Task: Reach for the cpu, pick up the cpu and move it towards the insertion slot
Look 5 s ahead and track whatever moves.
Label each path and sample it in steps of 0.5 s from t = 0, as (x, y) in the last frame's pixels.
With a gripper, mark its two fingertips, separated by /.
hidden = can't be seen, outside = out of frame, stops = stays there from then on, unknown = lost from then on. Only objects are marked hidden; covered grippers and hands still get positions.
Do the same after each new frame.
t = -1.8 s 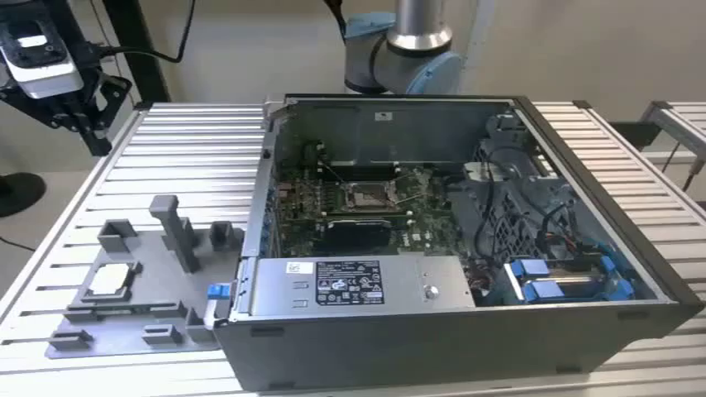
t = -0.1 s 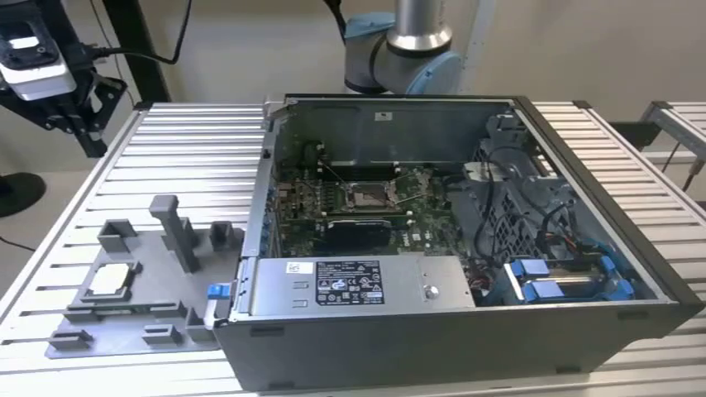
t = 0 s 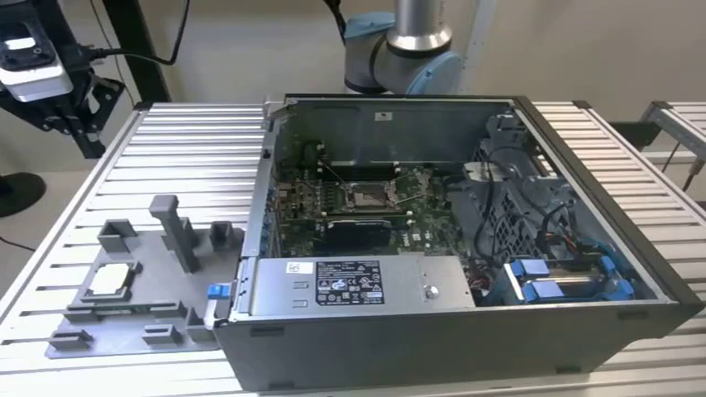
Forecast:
black two-finger gripper: (93, 157)/(100, 156) (79, 168)/(87, 166) (72, 172)/(80, 170) (68, 173)/(77, 171) (68, 173)/(79, 171) (61, 172)/(83, 171) (50, 171)/(89, 170) (42, 170)/(96, 169) (42, 170)/(96, 169) (45, 173)/(97, 171) (47, 176)/(99, 174)

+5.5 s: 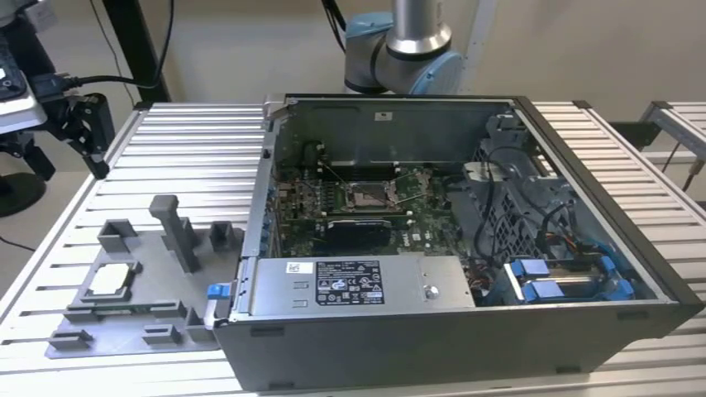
black two-finger gripper: (50, 179)/(99, 178) (51, 181)/(101, 180) (52, 183)/(102, 182) (54, 186)/(104, 185) (56, 193)/(105, 192) (57, 199)/(106, 198) (59, 205)/(108, 204) (61, 212)/(109, 211) (61, 218)/(110, 217) (62, 225)/(110, 224) (63, 232)/(111, 231)

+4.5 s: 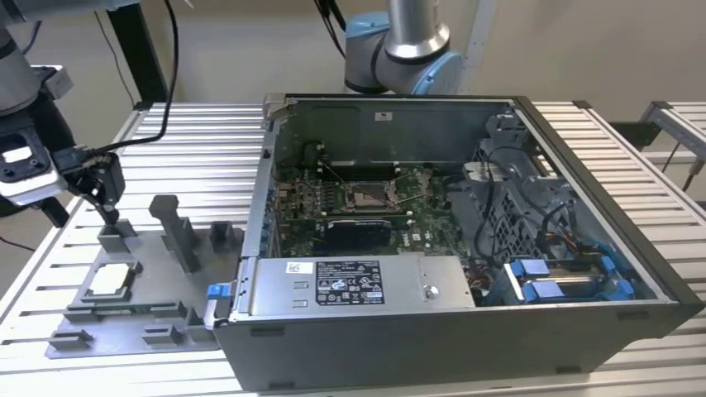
black two-finger gripper: (62, 225)/(110, 224) (63, 232)/(111, 231) (64, 240)/(112, 239) (66, 247)/(113, 246) (68, 252)/(115, 251) (71, 256)/(117, 255) (73, 260)/(119, 259) (76, 264)/(121, 263) (78, 267)/(122, 266) (81, 273)/(125, 272) (83, 278)/(127, 277)

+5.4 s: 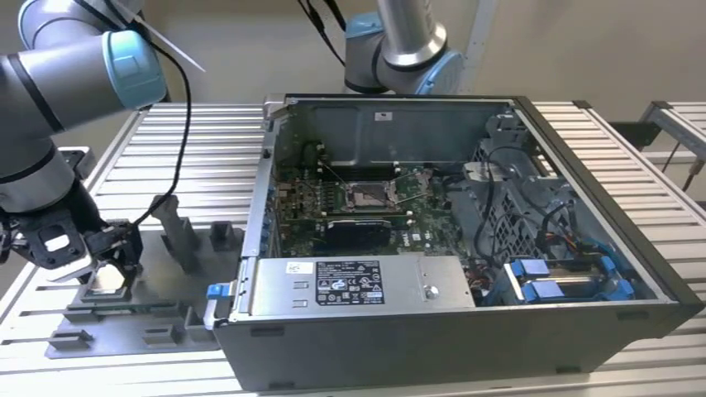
silver square CPU: (109, 279) (109, 279) (109, 279) (109, 279) (105, 274) (99, 267) (92, 258) (83, 246) (74, 235) (65, 224) (56, 213)
black two-finger gripper: (85, 281)/(129, 280) (86, 282)/(128, 280) (88, 282)/(128, 281) (89, 282)/(127, 281) (86, 278)/(124, 277) (79, 271)/(118, 269) (72, 262)/(112, 261) (63, 250)/(103, 249) (53, 239)/(95, 238) (44, 227)/(86, 226) (34, 216)/(79, 215)

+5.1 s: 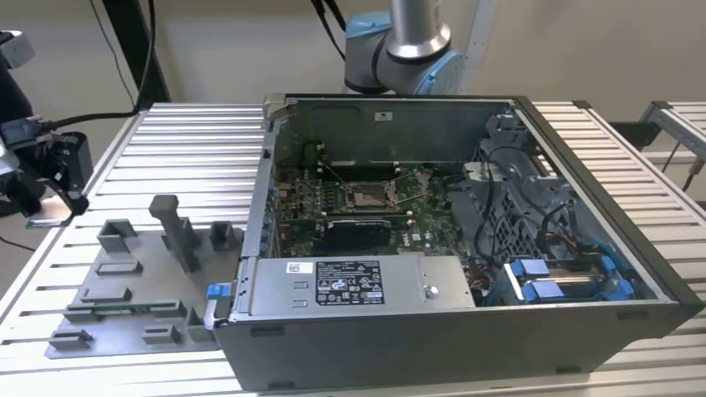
silver square CPU: (54, 211) (41, 193) (29, 175) (16, 157) (14, 149) (19, 147) (23, 145) (28, 143) (40, 142) (63, 141) (87, 141)
black two-finger gripper: (32, 214)/(77, 213) (23, 196)/(65, 195) (13, 179)/(53, 178) (4, 161)/(41, 160) (1, 153)/(40, 152) (3, 151)/(45, 150) (4, 148)/(50, 148) (6, 146)/(55, 146) (16, 144)/(68, 144) (40, 143)/(90, 143) (63, 143)/(113, 143)

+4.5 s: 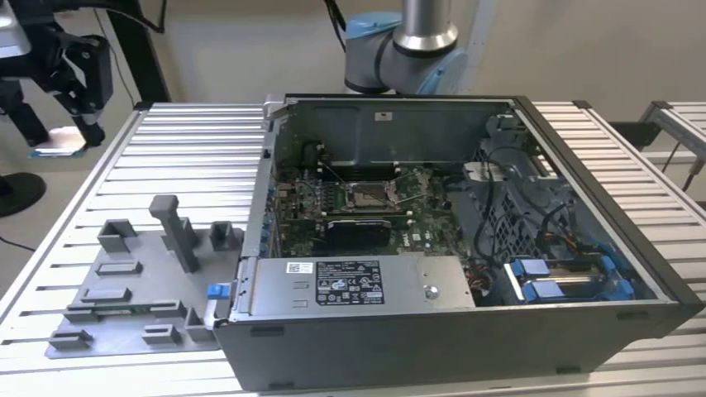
silver square CPU: (63, 141) (87, 141) (110, 140) (134, 140) (156, 140) (176, 139) (201, 138) (226, 138) (248, 137) (270, 137) (298, 137)
black two-finger gripper: (40, 143)/(90, 143) (63, 143)/(113, 143) (87, 143)/(137, 143) (111, 143)/(160, 143) (133, 142)/(182, 143) (153, 141)/(202, 142) (178, 141)/(226, 142) (203, 140)/(251, 141) (225, 140)/(272, 141) (247, 140)/(293, 141) (275, 139)/(321, 141)

